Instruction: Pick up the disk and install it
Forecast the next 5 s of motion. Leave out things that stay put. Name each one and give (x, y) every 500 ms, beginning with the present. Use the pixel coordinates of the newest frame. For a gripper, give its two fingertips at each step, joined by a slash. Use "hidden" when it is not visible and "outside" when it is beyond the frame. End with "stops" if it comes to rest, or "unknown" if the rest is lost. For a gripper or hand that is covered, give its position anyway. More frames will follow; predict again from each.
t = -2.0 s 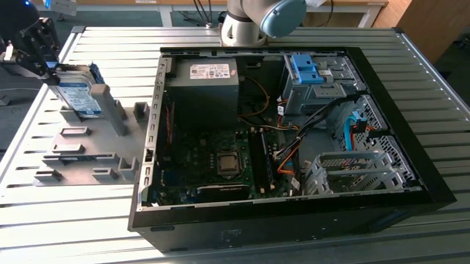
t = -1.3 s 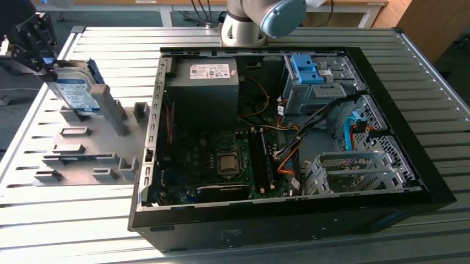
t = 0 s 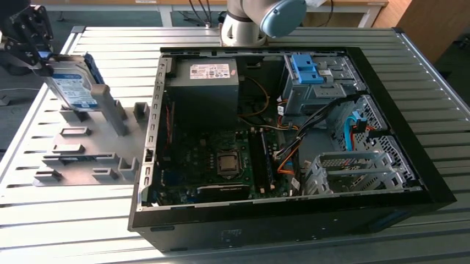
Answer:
hard disk in blue caddy: (79, 84) (77, 82) (76, 80) (74, 77) (73, 75) (72, 74) stops
gripper: (57, 69)/(51, 78) (55, 67)/(50, 76) (53, 65)/(48, 74) (51, 62)/(45, 71) (49, 59)/(43, 68) (49, 58)/(43, 67) stops

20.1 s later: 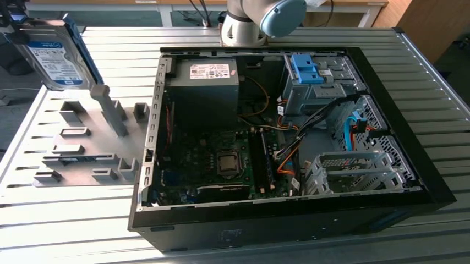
hard disk in blue caddy: (60, 56) (60, 55) (59, 55) (59, 54) (59, 54) (58, 53) (57, 51) (56, 49) (55, 47) (53, 45) (53, 44)
gripper: (35, 37)/(28, 46) (34, 36)/(27, 45) (34, 36)/(27, 45) (34, 36)/(27, 44) (33, 35)/(26, 43) (33, 34)/(26, 43) (32, 32)/(24, 41) (29, 29)/(22, 37) (28, 27)/(20, 35) (27, 25)/(19, 33) (25, 23)/(17, 31)

